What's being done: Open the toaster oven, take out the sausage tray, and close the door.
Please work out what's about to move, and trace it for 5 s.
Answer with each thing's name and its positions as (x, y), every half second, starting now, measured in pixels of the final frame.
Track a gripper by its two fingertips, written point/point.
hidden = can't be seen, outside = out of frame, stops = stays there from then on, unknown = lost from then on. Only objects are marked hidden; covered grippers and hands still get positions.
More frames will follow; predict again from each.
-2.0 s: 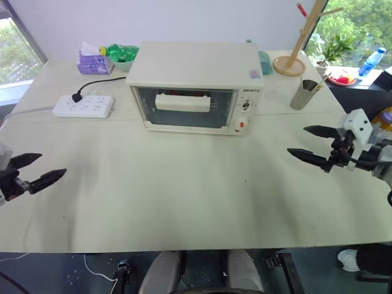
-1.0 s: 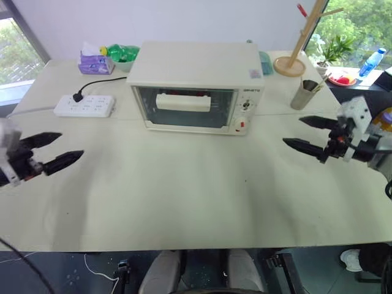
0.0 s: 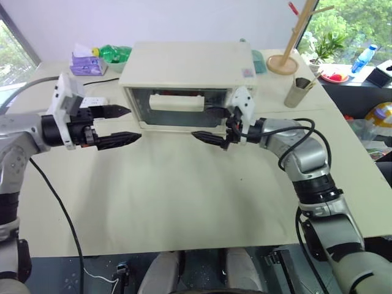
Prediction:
glass oven door with white handle: (179, 109) (176, 115) (173, 122) (173, 123) (174, 125) (174, 126) (179, 146) (181, 153) (181, 152) (179, 152) (176, 152)
left gripper: (131, 111)/(142, 135) (132, 101)/(144, 124) (135, 89)/(147, 111) (143, 99)/(149, 101) (141, 113)/(146, 114) (145, 115)/(150, 117) (152, 141)/(157, 142) (164, 149)/(168, 150) (147, 129)/(159, 148) (143, 123)/(156, 141) (138, 118)/(153, 135)
right gripper: (204, 110)/(191, 133) (194, 118)/(182, 142) (187, 129)/(176, 154) (187, 130)/(175, 155) (189, 135)/(178, 159) (215, 143)/(203, 165) (243, 139)/(230, 162) (245, 135)/(232, 158) (245, 127)/(229, 149) (221, 114)/(212, 130) (197, 101)/(195, 111)

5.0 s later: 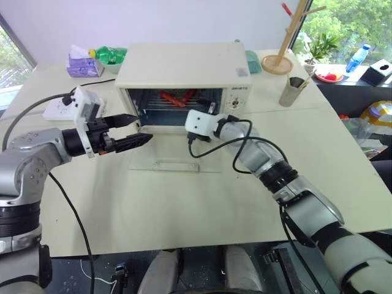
glass oven door with white handle: (176, 152) (172, 152) (172, 153) (172, 152) (172, 152) (173, 152) (172, 152) (168, 152) (166, 151) (169, 152) (171, 153)
metal baking tray: (179, 99) (173, 99) (173, 99) (173, 100) (173, 103) (173, 107) (172, 107) (168, 106) (166, 103) (169, 108) (172, 118)
red sausage: (173, 100) (167, 100) (167, 100) (167, 101) (167, 105) (167, 109) (165, 108) (160, 109) (159, 106) (161, 111) (165, 122)
red sausage: (189, 95) (183, 96) (183, 96) (183, 96) (184, 99) (185, 102) (184, 102) (179, 102) (177, 99) (180, 104) (184, 112)
left gripper: (138, 118)/(153, 135) (138, 115)/(151, 133) (134, 117)/(144, 132) (137, 114)/(145, 129) (137, 112)/(146, 126) (137, 111)/(146, 124) (137, 110)/(146, 124) (137, 110)/(145, 124) (138, 110)/(145, 124) (140, 110)/(148, 124) (135, 111)/(142, 125)
right gripper: (197, 101)/(195, 111) (188, 98)/(187, 111) (184, 106)/(184, 111) (184, 108)/(184, 111) (185, 113)/(185, 116) (186, 117)/(186, 120) (190, 111)/(189, 125) (187, 109)/(185, 122) (182, 108)/(182, 114) (185, 114)/(185, 117) (190, 123)/(190, 126)

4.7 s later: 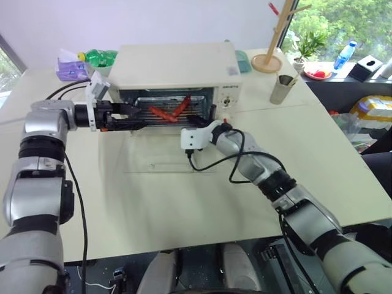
glass oven door with white handle: (171, 153) (171, 153) (171, 153) (173, 153) (174, 153) (177, 153) (178, 153) (178, 153) (179, 153) (180, 153) (182, 153)
metal baking tray: (171, 111) (173, 123) (176, 135) (177, 149) (175, 159) (177, 160) (179, 157) (162, 157) (141, 158) (114, 159) (82, 167)
red sausage: (163, 114) (166, 127) (170, 140) (172, 155) (171, 164) (173, 165) (174, 163) (163, 167) (148, 171) (129, 175) (101, 179)
red sausage: (182, 107) (185, 116) (187, 126) (188, 136) (186, 143) (188, 144) (190, 141) (173, 140) (152, 141) (125, 142) (89, 152)
left gripper: (141, 110)/(148, 124) (131, 112)/(137, 125) (121, 115)/(127, 126) (118, 148)/(121, 146) (134, 170)/(139, 162) (140, 160)/(144, 155) (146, 159)/(149, 156) (134, 164)/(136, 161) (116, 170)/(118, 167) (93, 178)/(95, 175) (65, 192)/(66, 188)
right gripper: (187, 117)/(187, 120) (192, 127)/(192, 130) (196, 136)/(197, 140) (199, 147)/(200, 150) (198, 153)/(200, 156) (200, 154)/(202, 157) (202, 152)/(204, 156) (213, 146)/(212, 157) (226, 139)/(222, 160) (239, 134)/(230, 162) (233, 145)/(229, 160)

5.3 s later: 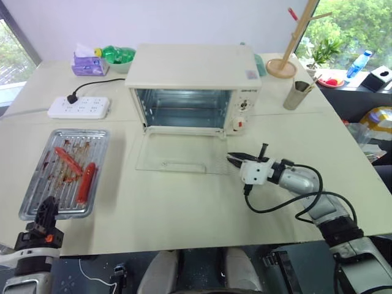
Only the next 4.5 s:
glass oven door with white handle: (183, 154) (184, 154) (181, 111) (183, 110) (183, 109) (192, 110) (200, 110) (195, 111) (177, 111) (184, 108)
metal baking tray: (66, 173) (66, 170) (71, 172) (85, 172) (124, 173) (173, 177) (195, 176) (199, 175) (187, 176) (192, 175)
red sausage: (86, 183) (86, 179) (89, 181) (101, 182) (133, 186) (170, 194) (185, 192) (188, 191) (176, 191) (181, 190)
red sausage: (69, 160) (74, 155) (79, 158) (97, 158) (147, 161) (196, 175) (215, 181) (218, 184) (207, 184) (212, 184)
left gripper: (51, 200)/(52, 196) (52, 196)/(53, 192) (56, 197)/(58, 194) (68, 194)/(70, 191) (103, 188)/(105, 184) (147, 181)/(150, 177) (167, 172)/(171, 168) (172, 166)/(176, 163) (139, 165)/(145, 167) (96, 149)/(107, 169)
right gripper: (227, 153)/(227, 158) (227, 156)/(227, 162) (210, 118)/(208, 125) (224, 139)/(220, 154) (242, 162)/(236, 190) (260, 166)/(249, 192) (273, 171)/(258, 196) (272, 170)/(256, 194) (265, 160)/(250, 184) (257, 154)/(248, 180)

